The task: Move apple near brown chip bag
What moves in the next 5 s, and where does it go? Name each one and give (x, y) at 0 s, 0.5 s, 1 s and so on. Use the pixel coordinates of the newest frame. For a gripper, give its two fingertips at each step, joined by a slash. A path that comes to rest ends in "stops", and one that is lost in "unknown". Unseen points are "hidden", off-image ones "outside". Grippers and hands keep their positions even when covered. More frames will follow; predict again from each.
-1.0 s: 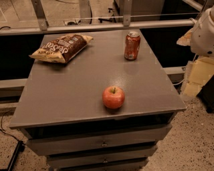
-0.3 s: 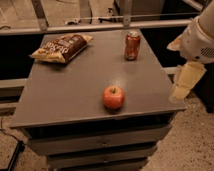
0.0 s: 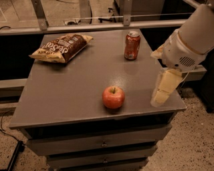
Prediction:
red apple: (113, 98) (113, 98) (113, 98) (113, 98) (118, 95) (124, 90) (126, 89) (120, 87) (104, 78) (91, 68) (84, 61)
robot gripper: (155, 104)/(151, 55) (133, 111)/(133, 64) (118, 119)/(121, 73) (112, 120)/(116, 80) (114, 114)/(119, 81) (120, 105)/(124, 78) (122, 102)/(126, 77) (116, 100)/(120, 75) (100, 91)/(105, 68) (87, 79)/(92, 59) (80, 71)/(85, 52)

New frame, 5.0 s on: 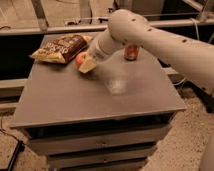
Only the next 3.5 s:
red apple: (84, 61) (81, 58) (76, 55) (78, 56) stops
robot gripper: (80, 71)/(85, 52) (77, 68)/(82, 50) (72, 65)/(77, 47) (69, 67)/(76, 44) (68, 72)/(77, 43) (70, 75)/(81, 43) (83, 76)/(94, 42) (94, 77)/(106, 41)

